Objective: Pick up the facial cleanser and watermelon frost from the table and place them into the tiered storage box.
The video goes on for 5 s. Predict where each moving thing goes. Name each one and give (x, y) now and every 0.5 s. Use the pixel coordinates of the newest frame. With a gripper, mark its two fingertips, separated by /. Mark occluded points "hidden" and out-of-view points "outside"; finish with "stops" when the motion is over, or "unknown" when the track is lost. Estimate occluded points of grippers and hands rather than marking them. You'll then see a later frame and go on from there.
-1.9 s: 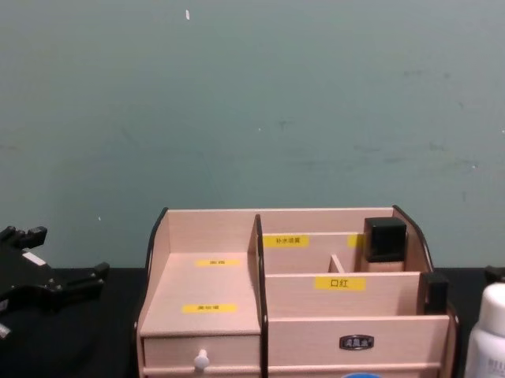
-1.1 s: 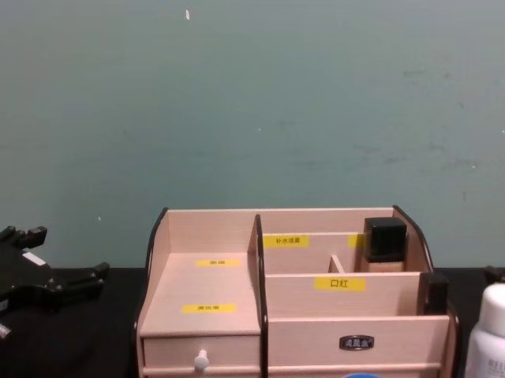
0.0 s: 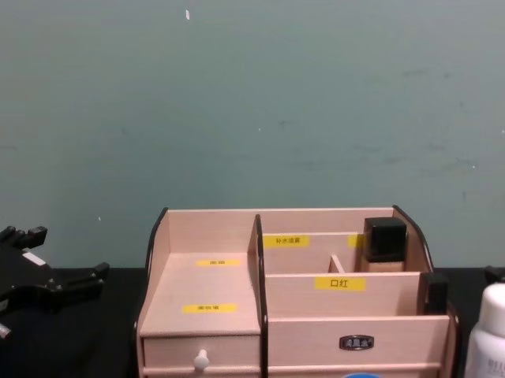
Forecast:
robot's right gripper: (493, 275)/outside (500, 271)/outside outside outside outside outside outside (490, 369)/outside (472, 368)/outside (469, 366)/outside (473, 361)/outside

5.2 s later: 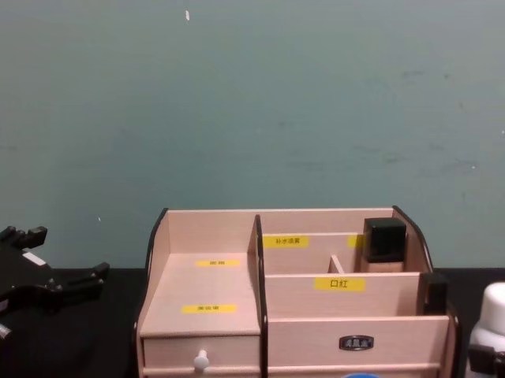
white spray bottle: (493, 367) (492, 357) (426, 283) (359, 210) (330, 181) (315, 186) (308, 199) (306, 215) (306, 232) (303, 239) (299, 242)
robot's right gripper: (477, 357)/(503, 332) (476, 347)/(503, 323) (427, 260)/(455, 239) (335, 181)/(366, 165) (310, 155)/(340, 142) (291, 165)/(320, 153) (287, 176)/(317, 164) (290, 189)/(319, 176) (289, 209)/(318, 195) (284, 218)/(313, 204) (282, 218)/(316, 201)

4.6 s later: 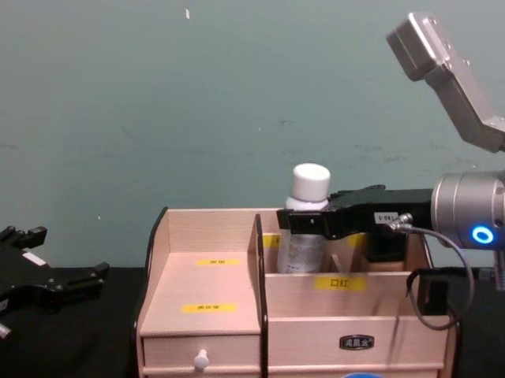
white spray bottle: (302, 240) (298, 243) (294, 246) stops
robot's right gripper: (285, 217)/(313, 204) (280, 219)/(319, 200) (284, 196)/(333, 175) (335, 200)/(385, 173) (413, 334)/(462, 286) outside/(468, 374) outside outside outside/(406, 376) outside/(393, 372) outside/(389, 376)

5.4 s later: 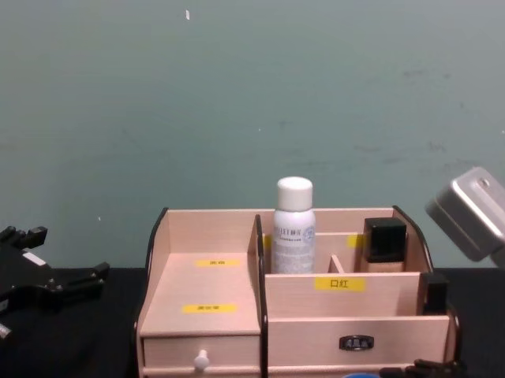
clear jar with blue lid: (362, 376) (361, 376) (349, 370) (293, 332) (237, 294) (217, 271) (221, 259) (214, 260) (216, 270) (216, 272) (213, 276)
robot's right gripper: outside outside outside outside/(339, 337) (213, 280)/(261, 246) (180, 268)/(228, 239) (200, 247)/(245, 224) (190, 249)/(235, 226) (194, 261)/(237, 238) (194, 262)/(237, 239) (187, 263)/(246, 232)

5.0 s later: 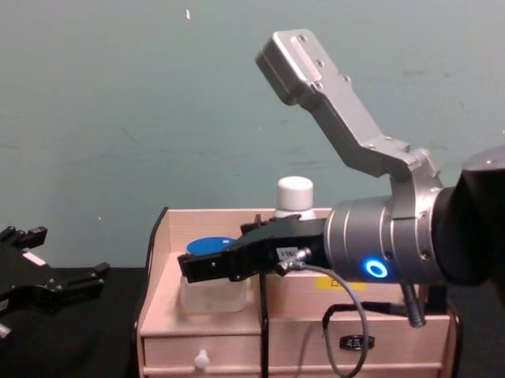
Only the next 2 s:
robot's right gripper: (187, 263)/(246, 232) (218, 160)/(284, 127) (375, 103)/(452, 74) (460, 183)/outside (464, 245)/outside

